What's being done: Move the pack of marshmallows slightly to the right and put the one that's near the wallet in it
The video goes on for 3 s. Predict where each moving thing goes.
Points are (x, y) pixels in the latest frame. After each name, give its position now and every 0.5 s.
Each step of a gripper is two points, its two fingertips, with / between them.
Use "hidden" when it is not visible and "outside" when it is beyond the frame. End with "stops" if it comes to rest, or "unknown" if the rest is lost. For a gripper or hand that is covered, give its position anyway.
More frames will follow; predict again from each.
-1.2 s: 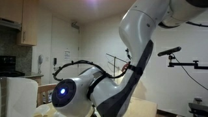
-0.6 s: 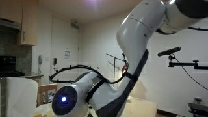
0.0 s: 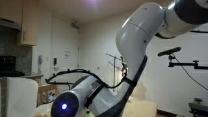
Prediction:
gripper: (81, 116)/outside (77, 115)/outside outside outside outside outside outside

